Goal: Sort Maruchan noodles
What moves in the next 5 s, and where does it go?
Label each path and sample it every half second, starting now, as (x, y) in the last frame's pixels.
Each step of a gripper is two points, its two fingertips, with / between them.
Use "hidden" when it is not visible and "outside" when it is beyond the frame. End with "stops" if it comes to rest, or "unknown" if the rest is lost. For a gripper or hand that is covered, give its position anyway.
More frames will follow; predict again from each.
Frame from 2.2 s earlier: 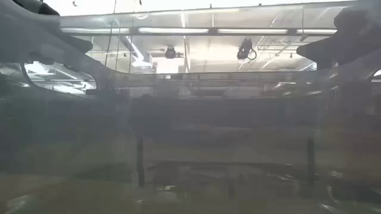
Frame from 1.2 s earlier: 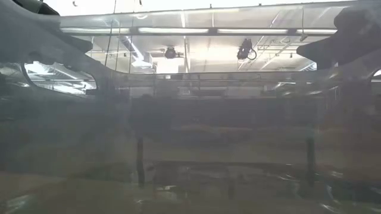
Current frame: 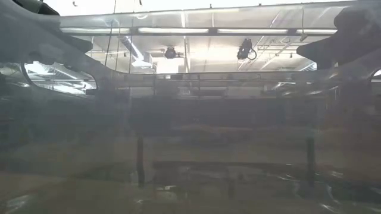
right gripper: (297, 49)/(297, 53) (294, 51)/(294, 55) (309, 72)/(314, 75) (323, 93)/(334, 96) (317, 107)/(336, 110) (306, 110)/(331, 113) (293, 79)/(315, 76) (283, 55)/(302, 47) outside outside outside

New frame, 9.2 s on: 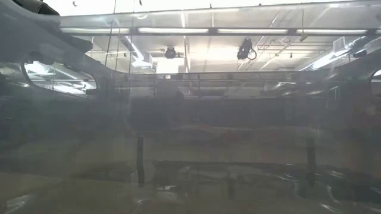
right gripper: outside outside outside outside outside outside (296, 65)/(316, 68) (312, 101)/(331, 103) (321, 137)/(343, 139) (314, 136)/(335, 138) outside

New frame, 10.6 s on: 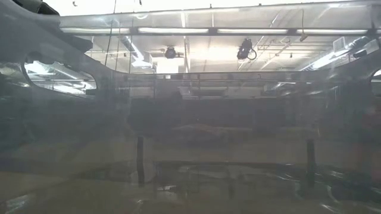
right gripper: outside outside outside outside outside (261, 133)/(275, 136) (258, 136)/(279, 138) (273, 57)/(286, 65) outside outside outside

